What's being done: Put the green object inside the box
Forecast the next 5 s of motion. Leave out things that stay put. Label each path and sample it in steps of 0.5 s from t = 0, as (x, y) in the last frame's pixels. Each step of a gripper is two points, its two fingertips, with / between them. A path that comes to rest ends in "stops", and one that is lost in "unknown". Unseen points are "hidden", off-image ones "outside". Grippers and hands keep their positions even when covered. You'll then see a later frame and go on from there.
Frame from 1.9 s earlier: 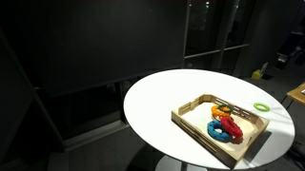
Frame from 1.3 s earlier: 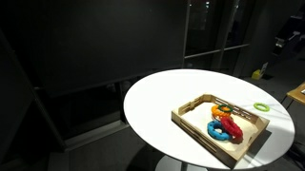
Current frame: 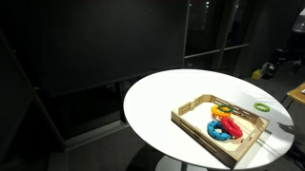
gripper: (292, 75)/(272, 75) (292, 80)/(272, 81) (292, 80)/(272, 81) (286, 87)/(266, 88) (279, 94)/(260, 95) (277, 96)/(259, 97) (276, 97)/(258, 98) (271, 99)/(254, 101) (271, 102)/(254, 104) (271, 105)/(255, 107) (270, 107)/(255, 109)

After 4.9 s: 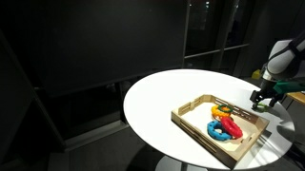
light green ring: (262, 107) (261, 106) (258, 102) (255, 99) (252, 95) (252, 95) (246, 97) (237, 101) (235, 106) (234, 112) (238, 119)
gripper: (271, 107)/(255, 108) (267, 106)/(255, 107) (264, 103)/(251, 103) (260, 99)/(248, 98) (258, 96)/(245, 96) (258, 97)/(245, 96) (251, 98)/(239, 98) (242, 101)/(231, 102) (237, 105)/(227, 107) (239, 109)/(229, 113) (241, 108)/(229, 113)

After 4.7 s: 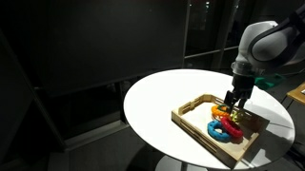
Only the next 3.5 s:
light green ring: (235, 116) (239, 121) stops
gripper: (241, 109)/(229, 113) (241, 108)/(229, 112) (247, 102)/(235, 106) (250, 88)/(238, 91) (257, 76)/(244, 79) (267, 60)/(255, 63) (272, 41)/(259, 44) unknown

